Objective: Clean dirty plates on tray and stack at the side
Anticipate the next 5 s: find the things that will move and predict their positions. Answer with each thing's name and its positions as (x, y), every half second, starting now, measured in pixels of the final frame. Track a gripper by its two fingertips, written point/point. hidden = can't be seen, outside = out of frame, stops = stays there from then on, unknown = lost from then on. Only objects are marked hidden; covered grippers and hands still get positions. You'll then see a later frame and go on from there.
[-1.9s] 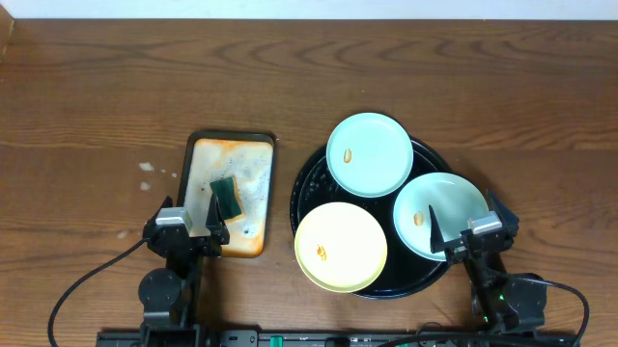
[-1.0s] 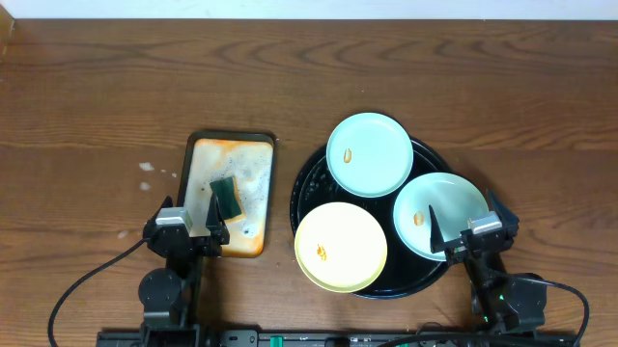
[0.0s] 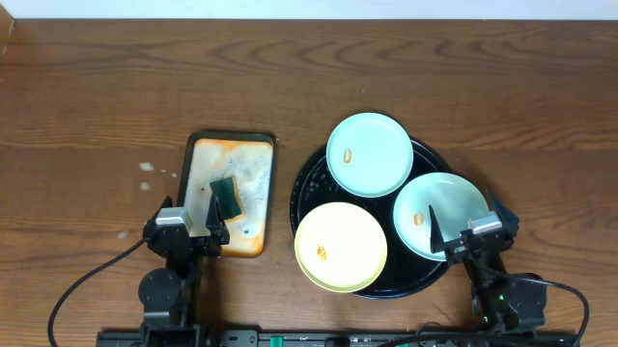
robot's left gripper: (173, 203)/(215, 202) (173, 203)/(215, 202) (173, 203)/(215, 202) (173, 203)/(215, 202) (173, 203)/(215, 202) (173, 203)/(215, 202) (173, 203)/(215, 202) (173, 203)/(215, 202) (173, 203)/(215, 201) (173, 203)/(215, 202) (188, 199)/(229, 202)
robot's right gripper: (431, 206)/(484, 191) (431, 206)/(484, 191) (431, 206)/(484, 191) (431, 206)/(484, 191) (431, 206)/(484, 191) (431, 206)/(484, 191) (431, 206)/(484, 191) (431, 206)/(484, 191) (431, 206)/(484, 191) (428, 207)/(481, 190) (417, 213)/(467, 189)

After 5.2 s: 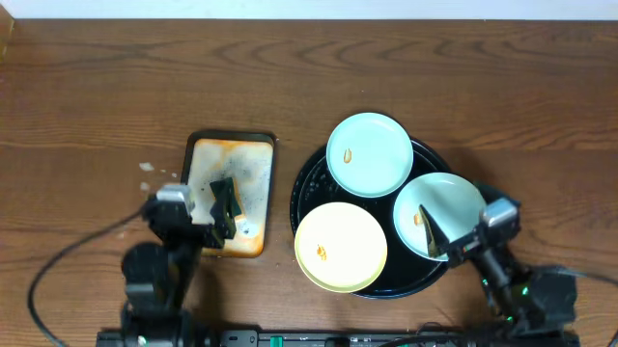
robot's left gripper: (189, 183)/(231, 187) (206, 144)/(245, 148) (224, 160)/(259, 166) (224, 177)/(258, 179) (180, 147)/(222, 139) (199, 180)/(226, 172) (211, 192)/(228, 187) (224, 188)/(226, 187) (217, 188)/(229, 185) (222, 192)/(243, 187) (229, 201)/(237, 199)
robot's right gripper: (422, 203)/(473, 179) (417, 152)/(465, 135) (396, 156)/(435, 138) (396, 157)/(435, 143) (389, 172)/(430, 163) (393, 167)/(418, 161) (394, 171)/(418, 167) stops

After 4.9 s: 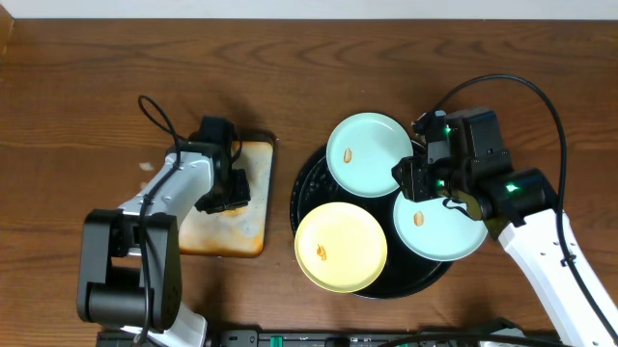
robot's left gripper: (227, 200)/(240, 197) (223, 204)/(238, 201) (216, 183)/(238, 178) (228, 200)/(230, 199) (218, 179)/(237, 175) (232, 188)/(234, 188) (228, 186)/(233, 184) (226, 188)/(228, 188) (223, 188)/(228, 187) (225, 181)/(226, 181) (223, 196)/(226, 195)

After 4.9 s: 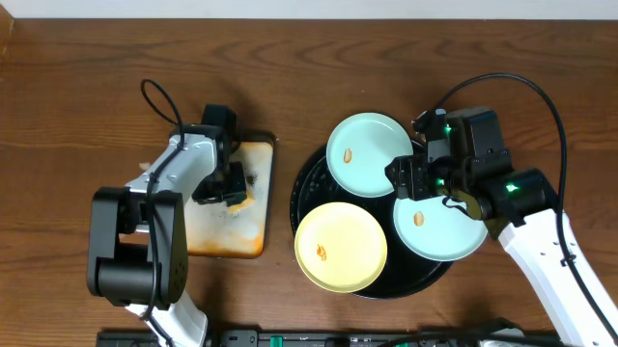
robot's left gripper: (225, 195)/(226, 195) (211, 172)/(233, 167) (231, 183)/(233, 183) (215, 171)/(240, 164) (229, 197)/(244, 193) (225, 181)/(242, 176) (227, 177)/(245, 173) (234, 187)/(244, 185) (240, 175)/(244, 174) (223, 199)/(225, 199) (215, 188)/(230, 183)

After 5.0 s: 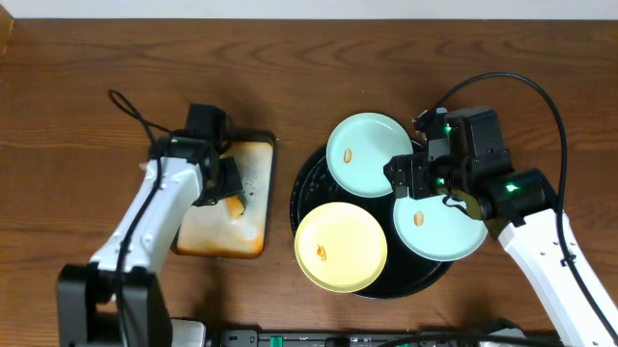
green and yellow sponge: (234, 202) (234, 202) (211, 205) (211, 206) (210, 208) (223, 199) (238, 187) (252, 177) (259, 187) (269, 158) (318, 134)
rectangular pan of soapy water: (224, 194) (224, 194) (224, 194) (224, 194) (224, 194) (234, 192) (246, 189) stops
robot's left gripper: (215, 188)/(230, 183) (242, 182)/(244, 182) (186, 208)/(187, 208) (199, 198)/(217, 189) (203, 202)/(210, 198) (218, 198)/(220, 197) (235, 172)/(237, 172) (252, 167)/(254, 167) (261, 179)/(262, 179) (261, 141)/(263, 141) (324, 132)/(326, 133)
robot's right gripper: (385, 169)/(424, 163) (385, 167)/(424, 161) (385, 167)/(424, 161) (385, 167)/(424, 161) (385, 167)/(424, 161) (385, 167)/(424, 161) (385, 167)/(424, 161) (385, 167)/(424, 161) (384, 167)/(425, 161) (393, 164)/(422, 160) (395, 150)/(414, 149)

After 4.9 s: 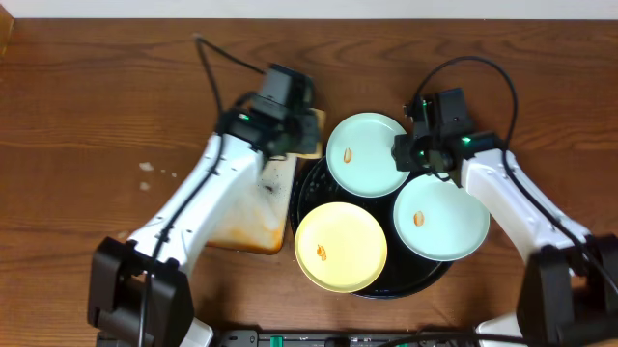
green and yellow sponge: (309, 134) (355, 133) (351, 146) (346, 157) (346, 133) (280, 134) (243, 181) (244, 188) stops
mint green plate: (370, 154) (370, 154) (369, 155) (368, 155) (374, 151) (375, 155) (375, 155) (374, 156) (387, 147) (390, 140) (394, 139)
robot's left gripper: (306, 130)/(308, 130) (351, 131)/(353, 131) (359, 155)/(361, 156) (337, 148)/(339, 149) (332, 128)/(334, 128) (271, 126)/(273, 126) (242, 168)/(244, 168) (244, 176)/(246, 175) stops
robot's right gripper: (393, 151)/(412, 150) (403, 156)/(418, 155) (403, 155)/(417, 154) (404, 159)/(414, 158) (408, 159)/(414, 159) (416, 152)/(419, 151) (412, 150)/(425, 148) (411, 157)/(412, 157) (426, 141)/(426, 141) (425, 121)/(425, 121) (414, 123)/(414, 123)

